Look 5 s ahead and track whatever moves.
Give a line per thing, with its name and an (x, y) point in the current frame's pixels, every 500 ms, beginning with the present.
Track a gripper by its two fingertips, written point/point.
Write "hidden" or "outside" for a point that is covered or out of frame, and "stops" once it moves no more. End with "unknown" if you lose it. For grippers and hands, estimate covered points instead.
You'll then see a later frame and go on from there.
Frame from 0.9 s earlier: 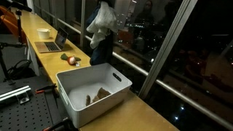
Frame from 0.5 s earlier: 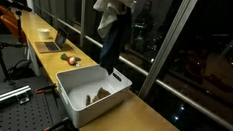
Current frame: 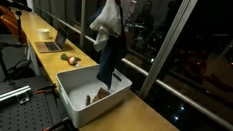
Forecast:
white cloth: (107, 25) (104, 53) (94, 77) (85, 98) stops
dark blue cloth: (111, 46) (108, 66) (106, 78) (98, 86) stops
red plush radish with green leaves: (71, 60) (71, 60) (71, 60) (71, 60) (71, 60) (71, 60) (71, 60) (71, 60) (71, 60) (79, 57) (91, 51)
gripper: (116, 4)/(113, 5) (114, 38)/(111, 38) (104, 58)/(99, 57) (106, 51)/(93, 50) (94, 40)/(81, 41) (81, 46)/(70, 47) (78, 49)/(68, 51) (78, 56)/(69, 57) (75, 62)/(67, 62) (80, 60)/(76, 60) (93, 52)/(91, 52)

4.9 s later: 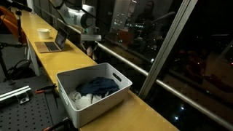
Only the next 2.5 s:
red plush radish with green leaves: (90, 51) (101, 50) (102, 62) (88, 85) (78, 98) (76, 101)
gripper: (91, 53)/(89, 53) (105, 50)/(103, 50) (108, 63)/(105, 63) (102, 74)/(91, 73) (105, 46)/(90, 47) unknown

